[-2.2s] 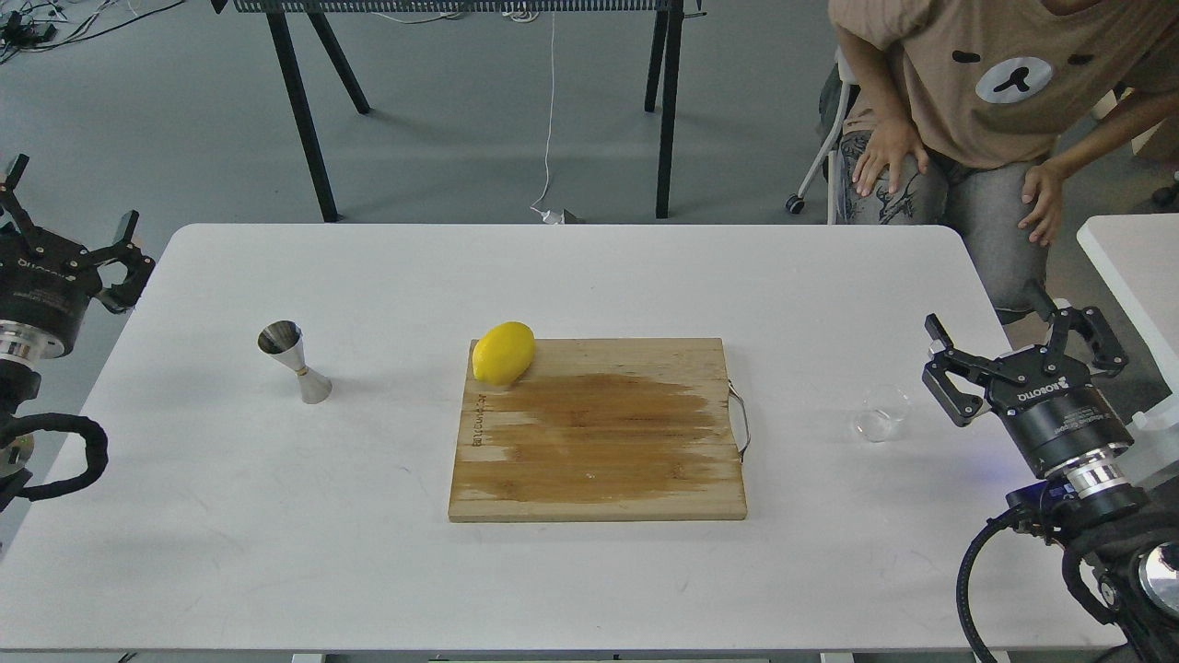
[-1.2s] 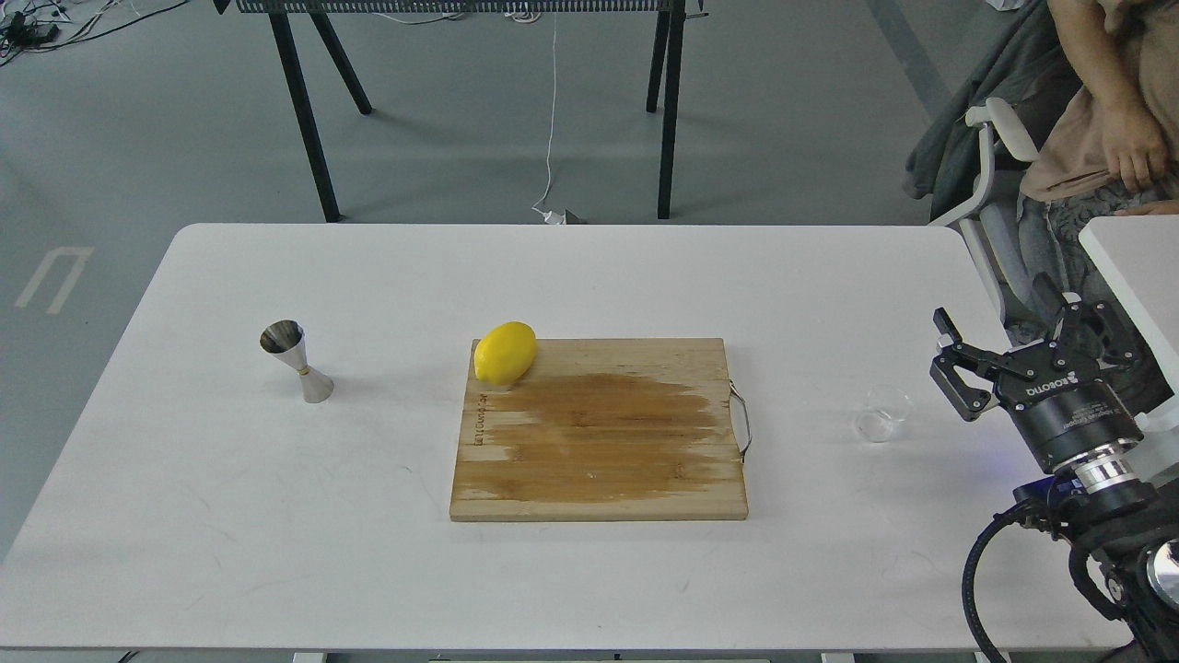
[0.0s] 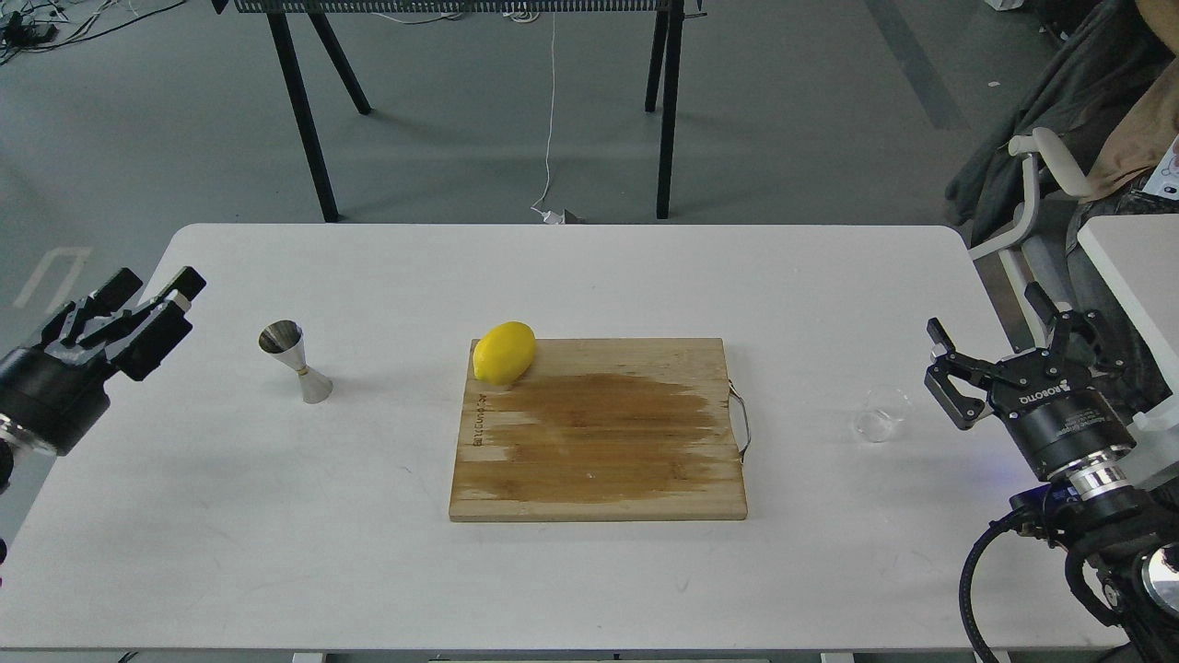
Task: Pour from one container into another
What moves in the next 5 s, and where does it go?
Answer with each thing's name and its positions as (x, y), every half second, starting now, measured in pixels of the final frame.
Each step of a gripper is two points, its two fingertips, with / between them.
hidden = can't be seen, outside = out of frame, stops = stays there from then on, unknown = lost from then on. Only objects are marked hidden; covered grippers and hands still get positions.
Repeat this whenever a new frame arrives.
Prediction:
steel jigger: (295, 363) (295, 363) (295, 363) (295, 363) (295, 363) (295, 363) (297, 352) (374, 296) (577, 237) (614, 351) (593, 388)
robot's left gripper: (194, 269)/(133, 267) (281, 427)/(221, 419) (309, 410)/(249, 407) (326, 385)/(265, 382) (341, 362)/(282, 362) (325, 350)/(300, 351) (316, 351)/(314, 351) (359, 234)/(356, 235) (648, 256)/(644, 254) (630, 379)/(627, 376) (619, 397)/(606, 386)

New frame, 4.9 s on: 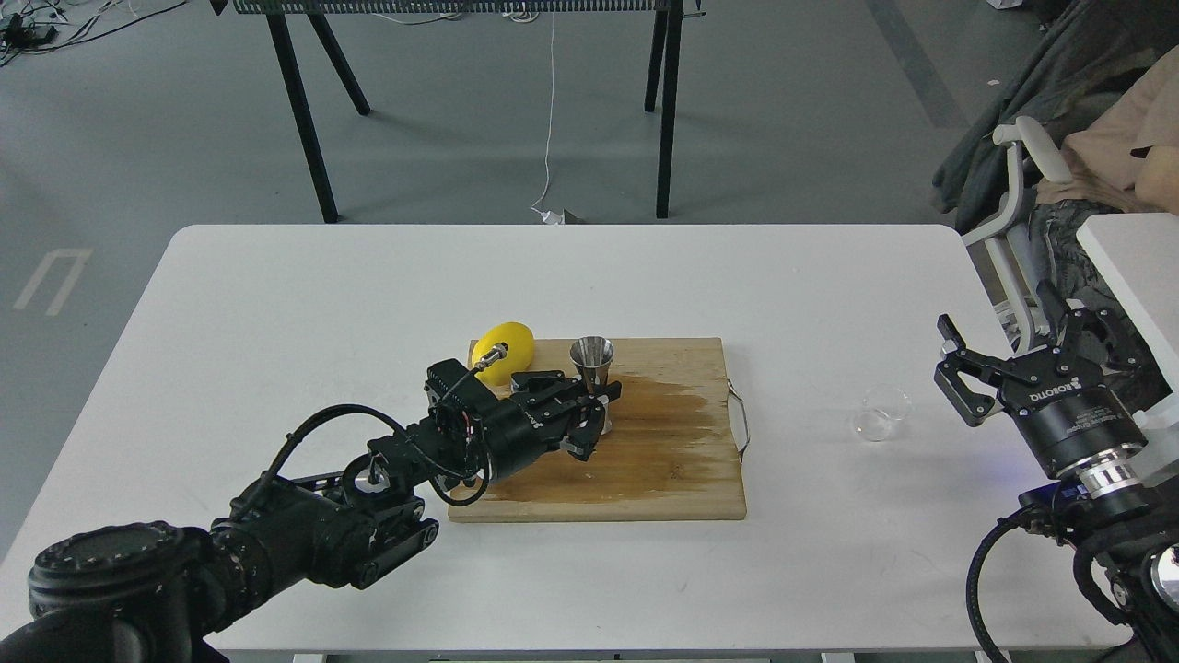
robot's left gripper: (618, 391)/(609, 383) (623, 408)/(595, 384) (626, 420)/(577, 380) (625, 437)/(576, 399) (603, 443)/(554, 408) (529, 432)/(480, 400) (286, 280)/(256, 315) (82, 126)/(164, 199) (139, 154)/(220, 219) (154, 175)/(232, 238) (155, 180)/(232, 243)
robot's right gripper: (1045, 282)/(951, 312) (1045, 286)/(952, 316) (1045, 286)/(953, 316) (1044, 287)/(951, 317) (1040, 289)/(948, 319) (1044, 287)/(952, 317) (1016, 271)/(926, 305) (1030, 253)/(938, 280) (1138, 350)/(1049, 343) (1042, 438)/(962, 437) (982, 436)/(907, 442)

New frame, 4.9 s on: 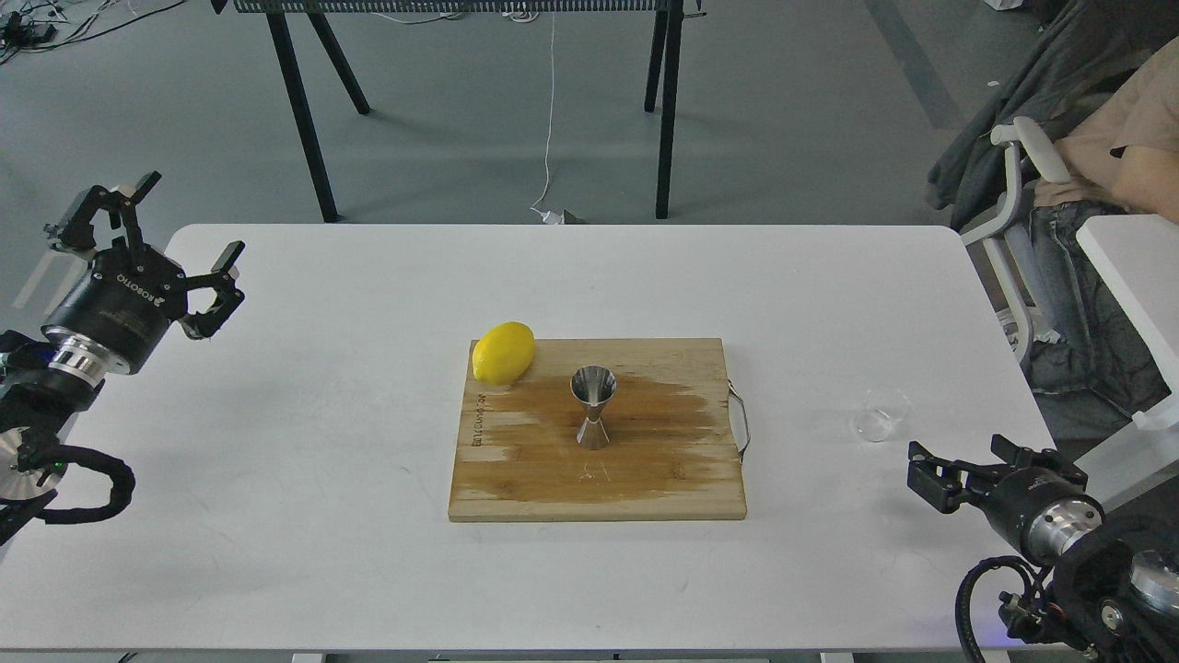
small clear glass cup: (881, 416) (881, 416) (881, 416) (881, 416) (881, 416) (881, 416) (881, 413) (879, 404) (864, 349) (764, 331) (665, 313)
robot's left gripper: (155, 179)/(232, 242) (155, 190)/(231, 253) (156, 201)/(231, 262) (158, 205)/(232, 267) (157, 206)/(232, 268) (154, 208)/(228, 269) stops
robot's right gripper: (991, 437)/(915, 442) (942, 431)/(872, 440) (919, 417)/(854, 427) (911, 407)/(853, 416) (913, 400)/(861, 407) (906, 400)/(860, 407) (898, 400)/(863, 406) (892, 395)/(862, 399) (874, 321)/(844, 329) (759, 268)/(733, 289) (668, 282)/(653, 309)

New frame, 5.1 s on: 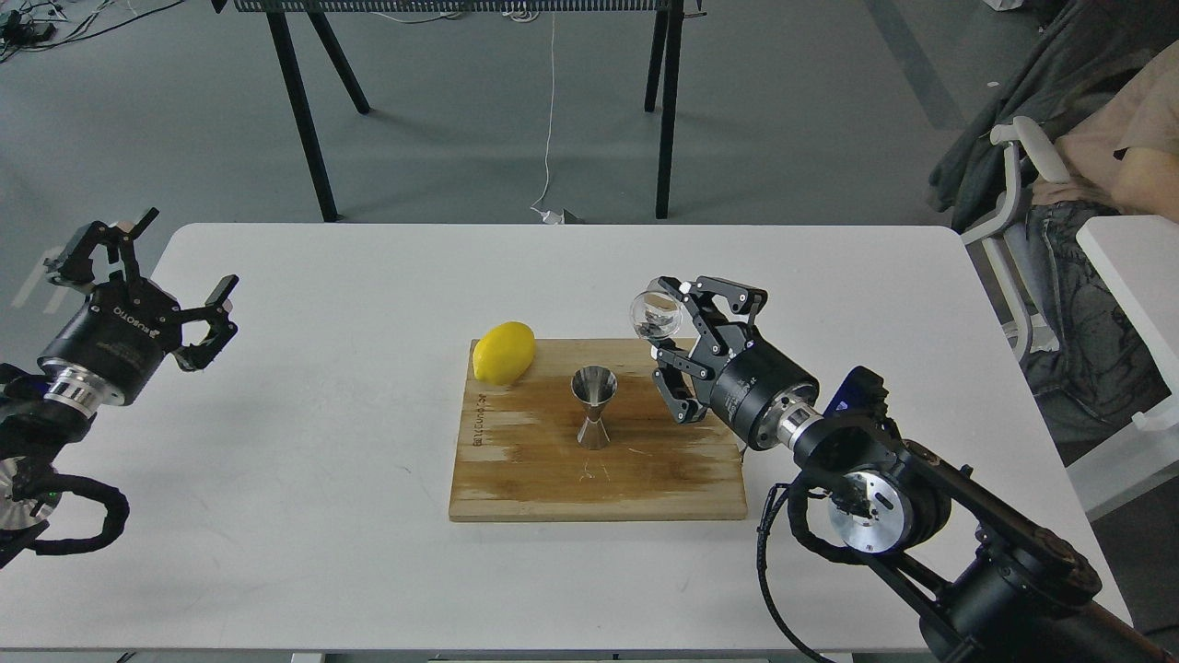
small clear glass cup: (658, 315) (625, 324) (630, 330) (619, 331) (603, 335) (597, 333) (596, 331) (595, 332) (598, 333) (612, 329) (615, 327)
robot's right gripper: (659, 284)/(646, 311) (623, 298)/(618, 325) (628, 306)/(624, 331) (609, 314)/(607, 339) (600, 312)/(598, 337) (591, 316)/(593, 339) (590, 310)/(593, 332) (585, 318)/(591, 339) (587, 320)/(594, 340) (605, 317)/(612, 336) (606, 314)/(614, 332)

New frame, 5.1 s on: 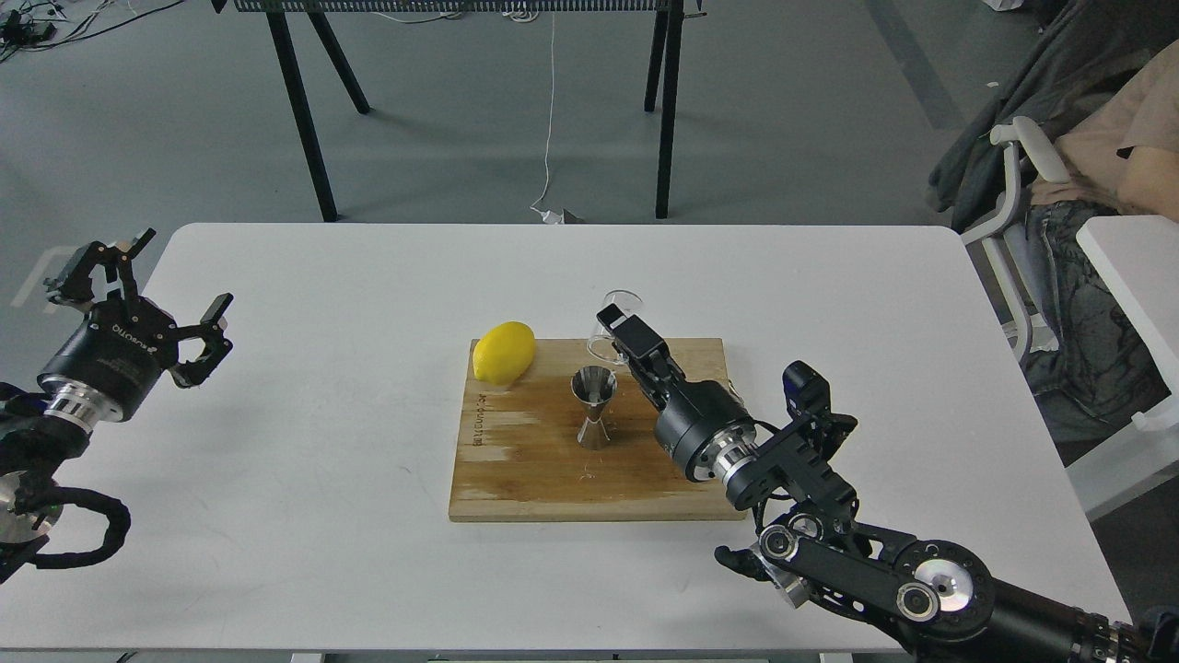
small clear glass cup: (615, 326) (599, 333) (745, 315) (887, 337) (884, 402) (874, 413) stops
robot's left gripper: (149, 236)/(220, 295) (146, 236)/(217, 295) (142, 238)/(214, 297) (145, 242)/(215, 301) (146, 246)/(216, 304) (146, 247)/(216, 304) (146, 247)/(216, 304) (146, 247)/(216, 304) (145, 247)/(215, 305) (134, 252)/(203, 309) (123, 246)/(194, 303)
robot's right gripper: (602, 315)/(611, 332) (591, 322)/(600, 339) (745, 224)/(723, 248) (901, 335)/(874, 336) (898, 396)/(871, 395) (896, 402)/(862, 401) (900, 404)/(859, 404) (908, 407)/(854, 406) (918, 402)/(845, 402) (958, 289)/(876, 304) (963, 232)/(878, 269)

